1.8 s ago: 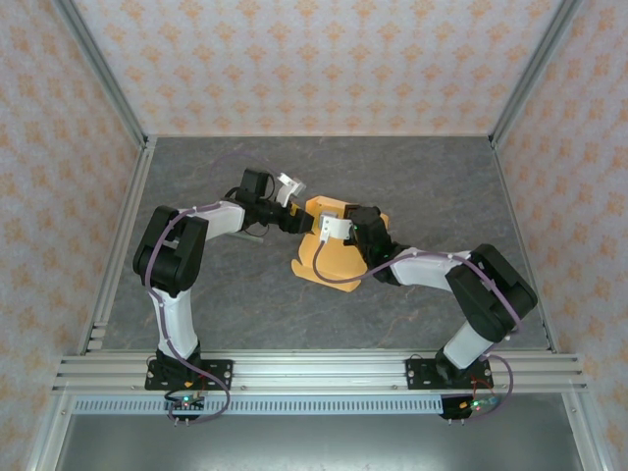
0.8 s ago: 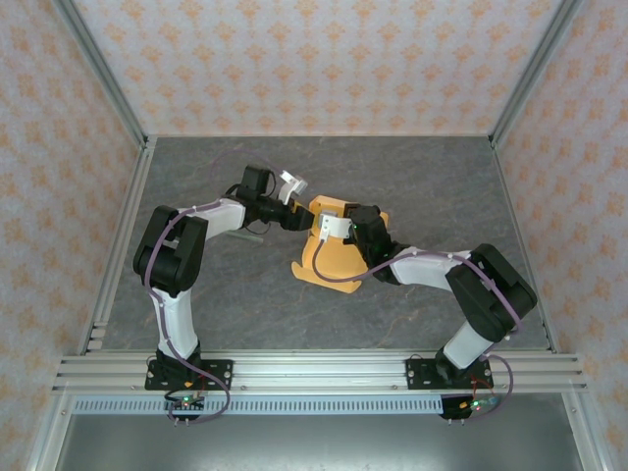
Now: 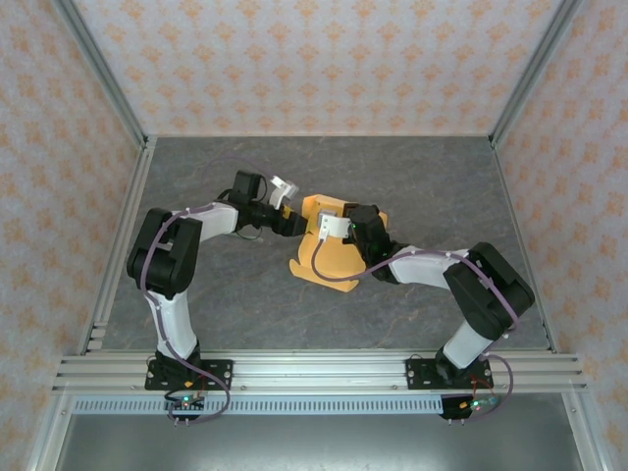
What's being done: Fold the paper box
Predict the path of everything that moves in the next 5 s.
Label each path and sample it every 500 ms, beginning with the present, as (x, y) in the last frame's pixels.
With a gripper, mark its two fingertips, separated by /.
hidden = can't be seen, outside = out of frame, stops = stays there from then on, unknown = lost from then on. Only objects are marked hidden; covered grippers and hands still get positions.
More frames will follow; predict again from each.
robot's left gripper: (300, 218)/(311, 225) (282, 206)/(295, 211) (305, 205)/(317, 212) (313, 215)/(322, 224) (317, 215)/(323, 223) (312, 215)/(320, 220) (307, 214)/(317, 219) (307, 212)/(317, 217) (308, 210)/(317, 215) (309, 209)/(316, 213) (309, 208)/(315, 210)

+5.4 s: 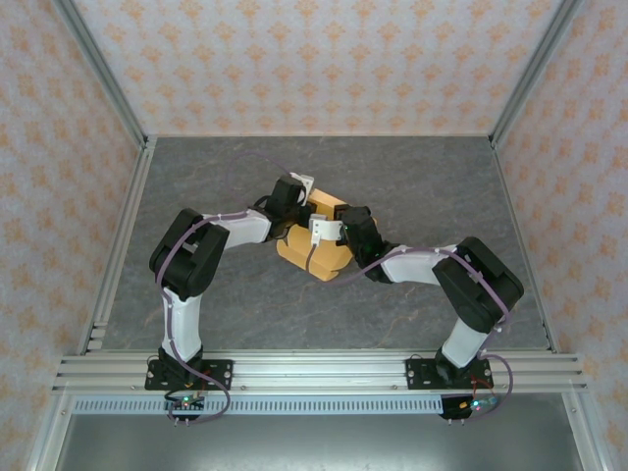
robot's left gripper: (306, 205)/(311, 207) (305, 206)/(309, 206) (304, 206)/(308, 206) (303, 206)/(308, 206) (293, 209)/(307, 211) (299, 208)/(309, 211) (306, 201)/(313, 203) (310, 202)/(312, 203) (309, 204)/(310, 204) (299, 205)/(299, 205) (290, 203)/(291, 203)
robot's right gripper: (337, 207)/(337, 207) (335, 206)/(335, 206) (335, 207)/(335, 207) (335, 207)/(335, 207) (336, 207)/(336, 207) (338, 207)/(338, 207) (339, 207)/(339, 207) (339, 204)/(339, 204) (338, 204)/(338, 204) (338, 210)/(342, 196) (332, 212)/(351, 192)

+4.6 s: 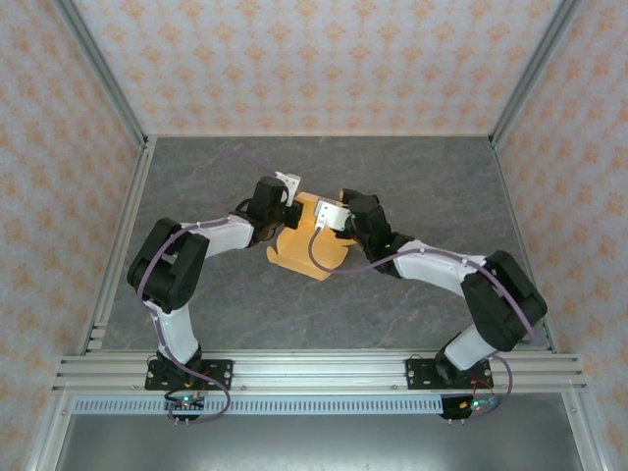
robot's left gripper: (298, 205)/(299, 205) (289, 202)/(290, 203) (281, 207)/(282, 207) stops
robot's right gripper: (336, 210)/(342, 194) (341, 206)/(363, 189) (325, 186)/(348, 186) (322, 194)/(344, 197) (321, 195)/(337, 200) (324, 197)/(338, 203) (326, 196)/(334, 201) (328, 195)/(346, 203) (323, 219)/(344, 223) (330, 222)/(353, 225) (327, 223)/(345, 224)

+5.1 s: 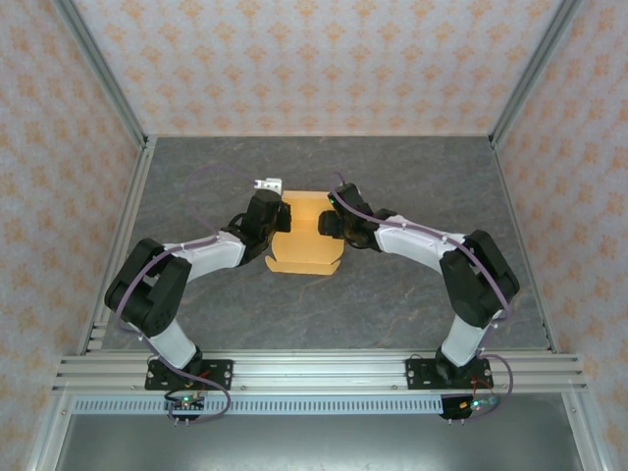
robot's right gripper: (325, 223)/(341, 224) (319, 223)/(331, 224) (317, 226)/(328, 227) (321, 220)/(339, 218) (363, 204)/(385, 202) (369, 204)/(387, 199) (356, 212)/(367, 207) (347, 208)/(354, 204) (343, 211)/(349, 207) (340, 214)/(346, 210) (337, 216)/(341, 211)

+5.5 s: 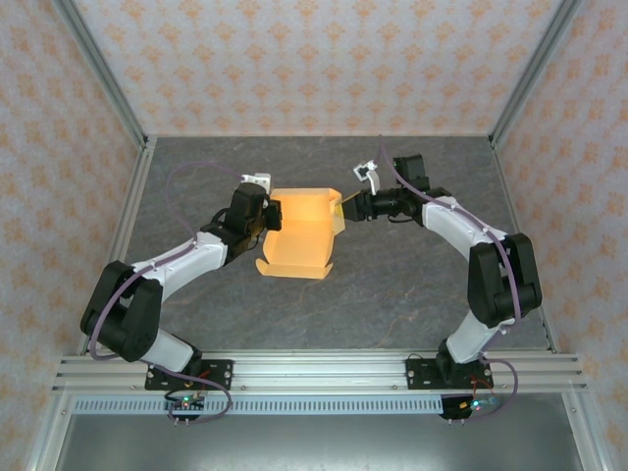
orange paper box: (299, 231) (301, 232) (304, 234) (303, 236) (304, 236) (308, 234) (312, 231) stops

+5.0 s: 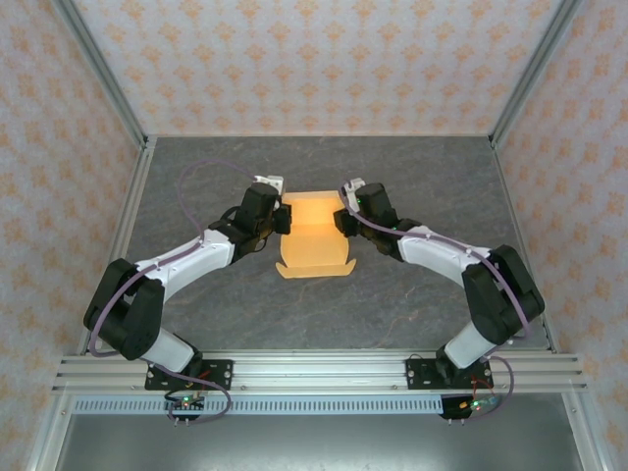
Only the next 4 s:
orange paper box: (313, 233) (318, 231) (320, 230) (319, 231) (316, 232) (312, 234) (310, 237) (310, 242) (310, 248)
robot's right gripper: (339, 214)/(345, 212) (344, 206)/(348, 205) (349, 203)/(352, 203) (347, 204)/(353, 203) (338, 210)/(356, 207) (325, 211)/(347, 208) (341, 202)/(365, 197) (353, 204)/(376, 200) (349, 204)/(371, 201)

